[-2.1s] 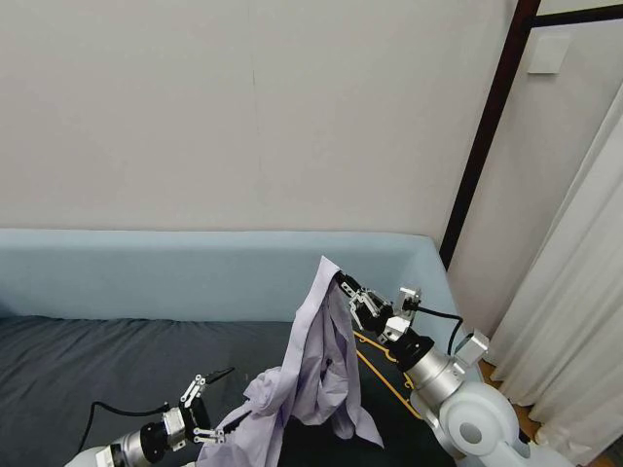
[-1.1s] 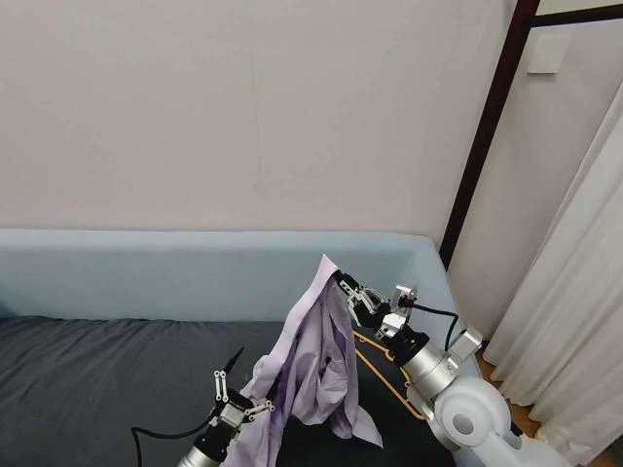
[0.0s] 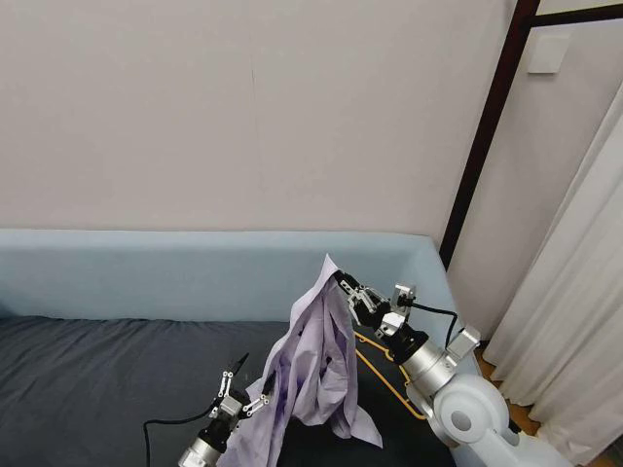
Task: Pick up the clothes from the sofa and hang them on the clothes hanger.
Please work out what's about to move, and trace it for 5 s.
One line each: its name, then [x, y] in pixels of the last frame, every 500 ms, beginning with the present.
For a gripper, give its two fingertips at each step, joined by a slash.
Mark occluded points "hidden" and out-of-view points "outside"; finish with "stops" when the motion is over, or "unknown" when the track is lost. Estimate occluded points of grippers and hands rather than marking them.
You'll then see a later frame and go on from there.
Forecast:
lavender shirt: [302, 384] [302, 382] [292, 383] [274, 325] [282, 375] [286, 406] [282, 406] stops
yellow clothes hanger: [386, 369] [386, 369] [386, 369] [386, 369] [386, 369] [386, 369] [386, 369] [386, 369] [384, 369] [380, 366] [376, 347]
robot's left gripper: [247, 355]/[273, 372] [244, 373]/[254, 378] [245, 338]/[245, 338] [187, 220]/[187, 220] [220, 290]/[220, 290] [217, 316]/[217, 316] [220, 319]/[220, 319] [218, 318]/[218, 318] [219, 315]/[219, 315] [219, 312]/[219, 312] [225, 315]/[225, 315]
robot's right gripper: [335, 270]/[335, 270] [337, 266]/[337, 266] [347, 265]/[347, 265] [363, 226]/[363, 226] [353, 296]/[353, 296] [360, 360]/[353, 360] [407, 369]/[386, 372] [417, 365]/[391, 368] [413, 377]/[398, 378] [403, 381]/[401, 381] [407, 342]/[405, 343]

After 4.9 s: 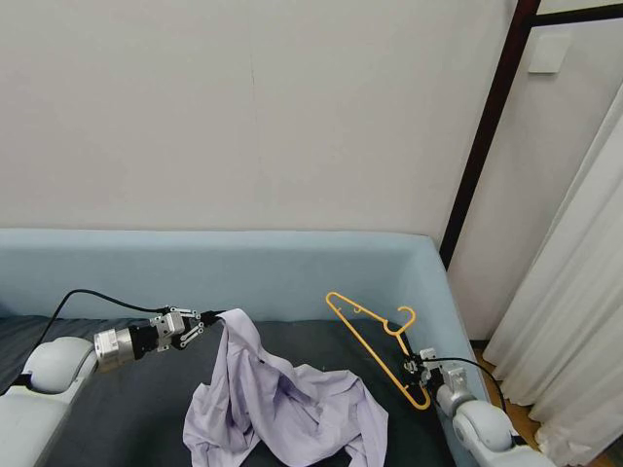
lavender shirt: [279, 406] [277, 403] [274, 401] [273, 400] [276, 402] [276, 401] [275, 391] [274, 388] [283, 373] [294, 354] [293, 347]
yellow clothes hanger: [382, 344] [356, 358] [330, 372] [316, 380] [317, 389] [324, 386] [320, 358] [317, 346] [322, 331] [333, 305] [333, 297]
robot's left gripper: [224, 314]/[224, 314] [219, 311]/[219, 312] [225, 307]/[225, 307] [229, 306]/[229, 306] [243, 321]/[243, 321] [251, 333]/[251, 334] [284, 345]/[284, 345] [253, 299]/[254, 299] [285, 335]/[285, 335] [303, 340]/[303, 340] [265, 328]/[277, 334]
robot's right gripper: [407, 353]/[405, 353] [399, 345]/[397, 347] [357, 378]/[355, 380] [359, 387]/[357, 388] [347, 399]/[345, 401] [372, 406]/[370, 407] [357, 360]/[355, 361] [358, 353]/[356, 354] [357, 346]/[355, 347] [369, 308]/[367, 309] [373, 300]/[371, 301]

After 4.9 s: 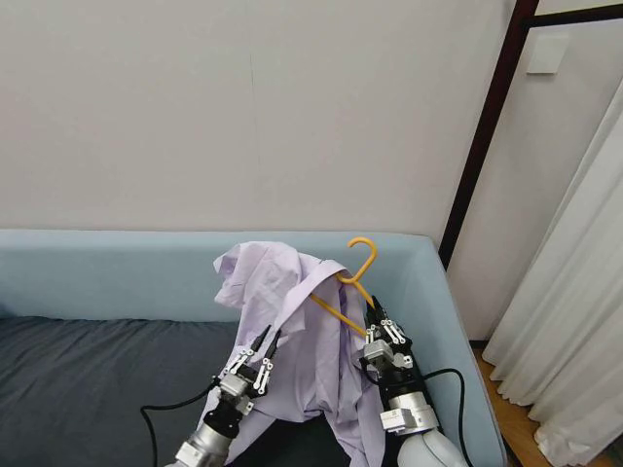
lavender shirt: [294, 345] [287, 352] [275, 365] [267, 375] [253, 387] [250, 389] [248, 388] [244, 384] stops
yellow clothes hanger: [335, 297] [323, 300] [311, 311] [292, 319] [267, 331] [261, 332] [255, 329] [247, 320] [244, 315] stops
robot's left gripper: [279, 331]/[286, 335] [210, 293]/[238, 317] [204, 269]/[225, 308] [208, 278]/[214, 323] [220, 311]/[218, 353] [226, 335]/[226, 351] [225, 340]/[225, 343] [215, 323]/[215, 326] stops
robot's right gripper: [370, 303]/[368, 304] [360, 300]/[358, 301] [347, 309]/[345, 311] [335, 316]/[333, 317] [307, 325]/[305, 326] [299, 322]/[298, 324] [300, 318]/[298, 320] [309, 338]/[290, 357] [309, 363]/[277, 373] [303, 370]/[280, 374] [292, 370]/[286, 370]

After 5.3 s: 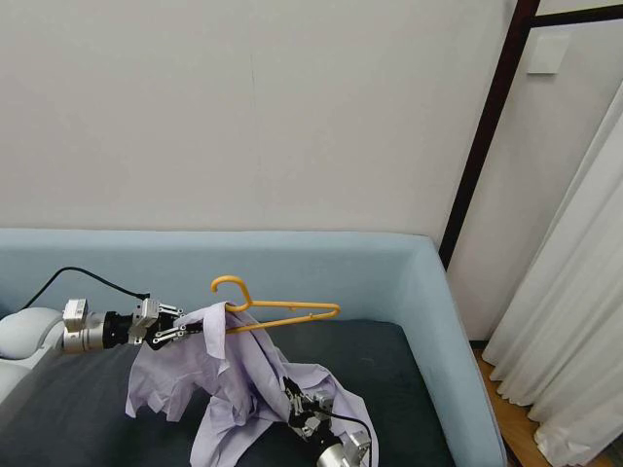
lavender shirt: [244, 383] [259, 375] [274, 367] [270, 363] [266, 356] [269, 350] [272, 345] [278, 343] [289, 346] [299, 350] [304, 342]
yellow clothes hanger: [242, 314] [245, 309] [248, 305] [244, 303] [238, 294] [244, 286] [250, 278] [259, 276] [274, 283] [289, 289] [293, 281]
robot's left gripper: [211, 320]/[211, 323] [210, 317]/[210, 320] [218, 311]/[218, 314] [215, 307]/[215, 309] [207, 294]/[206, 295] [221, 291]/[220, 292] [222, 267]/[222, 268] [222, 258]/[222, 260] [238, 269]/[238, 271] [262, 314]/[262, 315] [264, 299]/[264, 300]
robot's right gripper: [287, 379]/[286, 379] [316, 348]/[316, 348] [346, 302]/[346, 302] [343, 298]/[343, 298] [347, 294]/[347, 294] [349, 288]/[349, 288] [365, 279]/[364, 279] [354, 273]/[353, 273] [328, 303]/[328, 303] [329, 317]/[328, 317] [317, 340]/[313, 345]

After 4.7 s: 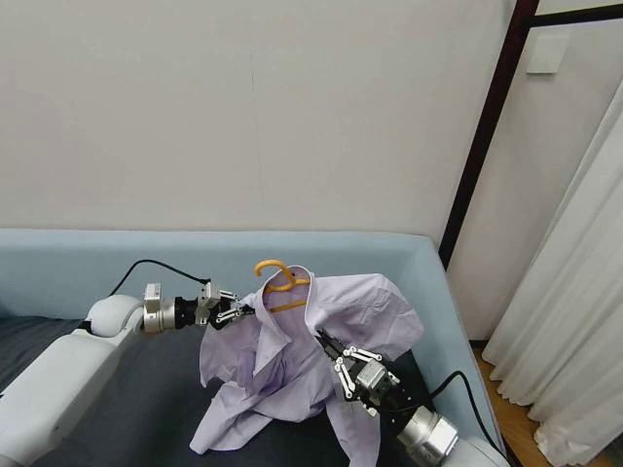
lavender shirt: [304, 351] [301, 340] [284, 353] [286, 382] [288, 383] [291, 383] [300, 360] [310, 316] [333, 285] [328, 294] [326, 292]
yellow clothes hanger: [295, 292] [287, 278] [266, 290] [273, 330] [278, 332] [280, 331] [292, 294] [304, 227] [319, 178] [308, 193] [311, 190]
robot's left gripper: [263, 304]/[263, 305] [257, 284]/[257, 285] [229, 291]/[229, 292] [239, 325]/[238, 326] [249, 324]/[249, 326] [248, 325]/[247, 326] [235, 274]/[236, 294] [231, 245]/[247, 276] [264, 249]/[286, 283] [280, 253]/[301, 287] [285, 251]/[304, 283]
robot's right gripper: [320, 335]/[320, 336] [314, 361]/[304, 373] [368, 294]/[339, 327] [369, 316]/[351, 357] [355, 343]/[348, 364] [347, 354]/[347, 355] [358, 327]/[358, 328] [368, 284]/[367, 284] [384, 220]/[383, 220] [373, 233]/[373, 234] [375, 232]/[374, 232]

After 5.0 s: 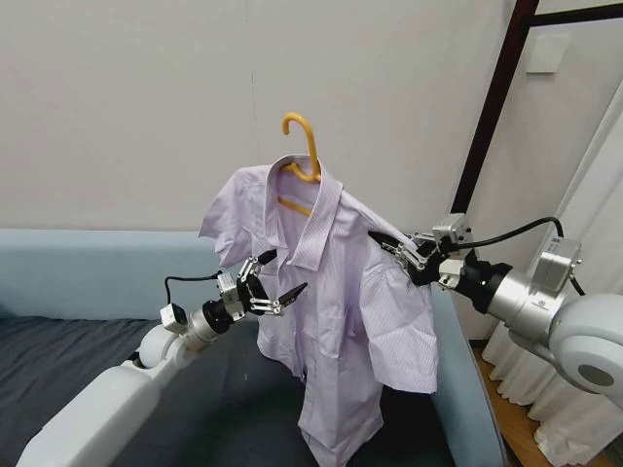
lavender shirt: [326, 292] [329, 291] [328, 289] [331, 291] [327, 295] [326, 293] [324, 285] [334, 286] [378, 295] [439, 289] [469, 284]
yellow clothes hanger: [311, 190] [318, 191] [318, 191] [320, 191] [313, 194] [314, 193] [311, 191] [326, 192] [388, 189] [473, 174] [521, 169]
robot's left gripper: [285, 251]/[304, 283] [267, 239]/[284, 276] [274, 226]/[291, 267] [283, 239]/[298, 284] [303, 251]/[311, 280] [305, 260]/[306, 263] [293, 226]/[293, 226] [300, 242]/[302, 245] [273, 244]/[288, 269] [254, 237]/[279, 273] [259, 241]/[283, 276]
robot's right gripper: [375, 232]/[374, 232] [380, 232]/[379, 232] [379, 233]/[378, 233] [381, 232]/[380, 232] [377, 237]/[376, 237] [378, 236]/[377, 236] [382, 231]/[381, 232] [374, 241]/[374, 242] [437, 234]/[436, 234] [511, 226]/[510, 226] [531, 226]/[530, 226]

